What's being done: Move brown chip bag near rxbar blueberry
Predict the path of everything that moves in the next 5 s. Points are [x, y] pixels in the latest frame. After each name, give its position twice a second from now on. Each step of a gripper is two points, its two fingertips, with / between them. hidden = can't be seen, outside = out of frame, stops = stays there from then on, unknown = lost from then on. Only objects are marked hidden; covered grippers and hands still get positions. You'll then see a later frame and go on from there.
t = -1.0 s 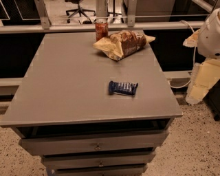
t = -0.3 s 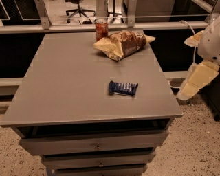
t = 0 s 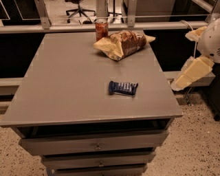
brown chip bag: [124, 45] [124, 45] [124, 45] [124, 45] [124, 45] [124, 45] [124, 45] [122, 43] [121, 43] [120, 43] [118, 42]
robot gripper with yellow fingers: [173, 88]/[186, 35] [156, 71]/[177, 24] [140, 65]/[162, 24] [137, 63]/[160, 24] [133, 61]/[157, 24] [130, 60]/[153, 24] [125, 59]/[148, 25] [121, 57]/[141, 25] [118, 57]/[135, 26] [117, 56]/[130, 28] [117, 51]/[124, 32]

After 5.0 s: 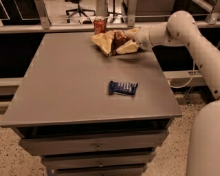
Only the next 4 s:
brown chip bag: [118, 42] [117, 43] [118, 43] [123, 46] [125, 51] [127, 56] [128, 60] [128, 63] [128, 64]
robot gripper with yellow fingers: [117, 51]/[124, 32] [118, 45]/[121, 34] [121, 39]/[123, 34] [124, 40]/[126, 35] [126, 44]/[128, 39] [128, 49]/[130, 44] [126, 56]/[131, 46] [123, 63]/[133, 46] [121, 71]/[142, 39]

